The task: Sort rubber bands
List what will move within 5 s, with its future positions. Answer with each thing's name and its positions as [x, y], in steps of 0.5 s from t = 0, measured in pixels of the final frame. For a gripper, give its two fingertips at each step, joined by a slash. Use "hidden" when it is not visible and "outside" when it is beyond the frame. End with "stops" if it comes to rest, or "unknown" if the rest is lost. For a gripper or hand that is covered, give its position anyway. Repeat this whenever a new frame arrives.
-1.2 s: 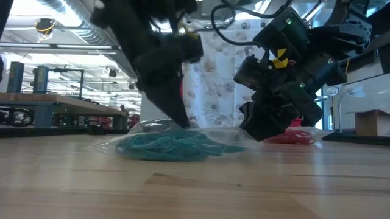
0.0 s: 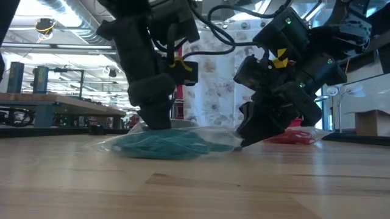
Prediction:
clear bag of teal rubber bands: [168, 143] [160, 141] [154, 140] [171, 142] [184, 144] [184, 144] [193, 142] [211, 140] [245, 137] [249, 138] [249, 138]
robot's left gripper: [165, 152]/[165, 152] [147, 155]/[147, 155] [135, 160]/[135, 160] [141, 160]/[141, 160] [195, 121]/[195, 121] [163, 85]/[163, 85] [136, 80]/[136, 80] [134, 79]/[134, 79] [134, 77]/[134, 77] [156, 69]/[156, 69] [195, 41]/[195, 41]
robot's right gripper: [239, 165]/[239, 165] [246, 169]/[245, 169] [253, 173]/[252, 173] [286, 168]/[285, 168] [265, 113]/[264, 114] [230, 108]/[229, 108] [197, 121]/[197, 121] [231, 151]/[230, 150] [257, 144]/[256, 143] [254, 98]/[254, 98] [260, 58]/[259, 59]

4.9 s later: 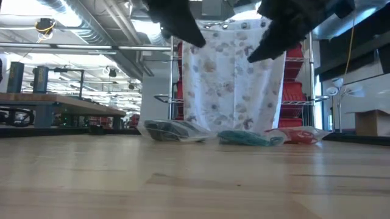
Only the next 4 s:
robot's left gripper: [204, 46]/[204, 46] [160, 42]/[160, 42] [138, 57]/[138, 57] [120, 60]/[120, 60] [114, 70]/[114, 70] [108, 58]/[108, 58] stops
robot's right gripper: [249, 60]/[248, 61] [277, 42]/[277, 43] [293, 41]/[292, 42] [307, 48]/[307, 49] [303, 60]/[303, 61] stops

